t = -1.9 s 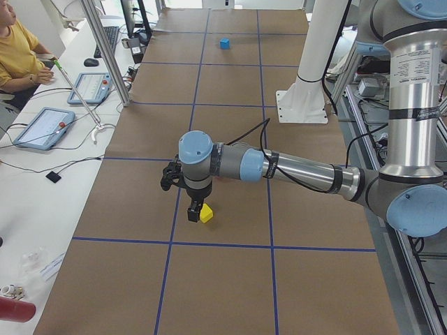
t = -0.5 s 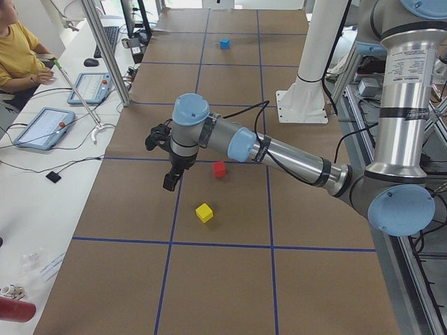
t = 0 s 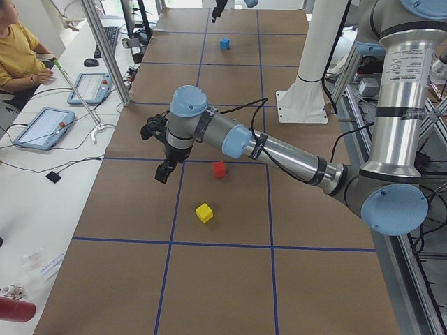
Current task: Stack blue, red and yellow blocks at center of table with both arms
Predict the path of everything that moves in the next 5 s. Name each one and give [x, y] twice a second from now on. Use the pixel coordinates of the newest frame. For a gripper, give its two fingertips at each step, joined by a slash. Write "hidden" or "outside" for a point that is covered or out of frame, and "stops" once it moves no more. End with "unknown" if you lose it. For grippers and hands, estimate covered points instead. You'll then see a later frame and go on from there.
blue block: [224, 44] [224, 44] [224, 44] [224, 44] [224, 44] [218, 53] [209, 67] [200, 80] [203, 93] [205, 99] [206, 102]
robot's right gripper: [214, 26]/[219, 21] [219, 41]/[225, 35] [222, 46]/[227, 40] [221, 48]/[227, 42] [223, 50]/[226, 45] [219, 49]/[220, 45] [206, 62]/[206, 58] [200, 84]/[201, 80] [201, 100]/[201, 95] [204, 104]/[204, 99] [204, 106]/[205, 100]

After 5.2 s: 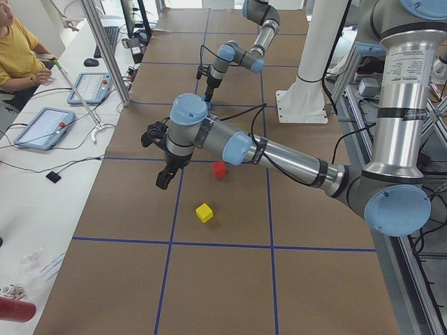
red block: [219, 169] [219, 169] [219, 169] [219, 169] [219, 169] [219, 169] [219, 168] [219, 167] [217, 154] [211, 129] [205, 103]
robot's left gripper: [164, 187]/[179, 169] [163, 182]/[179, 164] [175, 165]/[185, 147] [205, 164]/[207, 147] [222, 170]/[223, 154] [220, 173]/[220, 158] [218, 178]/[219, 163] [218, 176]/[218, 167] [215, 160]/[217, 152] [206, 118]/[208, 111] [202, 97]/[204, 91]
robot's right gripper: [204, 106]/[205, 98] [190, 91]/[193, 82] [177, 50]/[179, 43] [187, 21]/[185, 16] [197, 10]/[194, 5] [198, 9]/[194, 5] [198, 9]/[194, 4] [198, 9]/[194, 4] [199, 10]/[196, 5] [205, 12]/[203, 6] [209, 11]/[207, 5]

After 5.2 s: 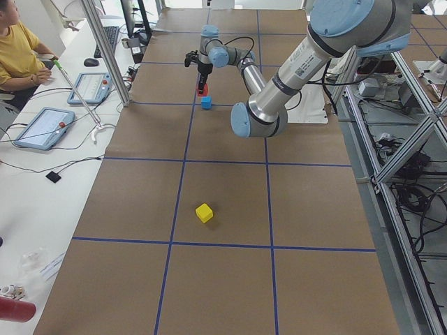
robot's left gripper: [201, 95]/[203, 89] [202, 97]/[204, 92] [202, 98]/[204, 93] [203, 99]/[205, 93] [203, 99]/[206, 94] [204, 99]/[207, 93] [201, 97]/[205, 87] [191, 116]/[199, 104] [182, 163]/[195, 150] [188, 207]/[203, 193] [192, 214]/[207, 199]

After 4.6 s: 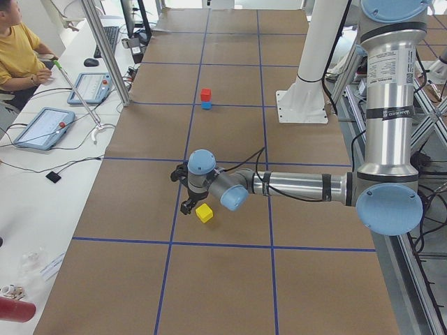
yellow block: [204, 213] [204, 213] [204, 213] [204, 213] [201, 204] [195, 186] [189, 168] [190, 140] [196, 103] [200, 82] [202, 85]
robot's left gripper: [189, 211]/[204, 197] [192, 214]/[208, 199] [196, 216]/[211, 202] [198, 221]/[212, 207] [197, 217]/[211, 204] [200, 216]/[211, 207] [191, 192]/[199, 184] [178, 139]/[183, 131] [194, 97]/[197, 90] [200, 88]/[202, 81] [201, 92]/[203, 87]

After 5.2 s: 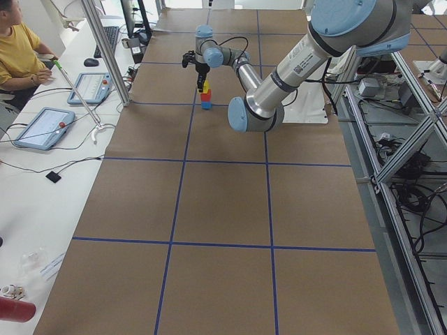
robot's left gripper: [201, 93]/[203, 87] [201, 93]/[203, 87] [201, 93]/[204, 87] [201, 94]/[204, 88] [200, 92]/[205, 83] [190, 95]/[198, 85] [157, 135]/[172, 121] [159, 205]/[177, 186] [185, 238]/[195, 214] [198, 254]/[203, 229] [191, 253]/[197, 228]

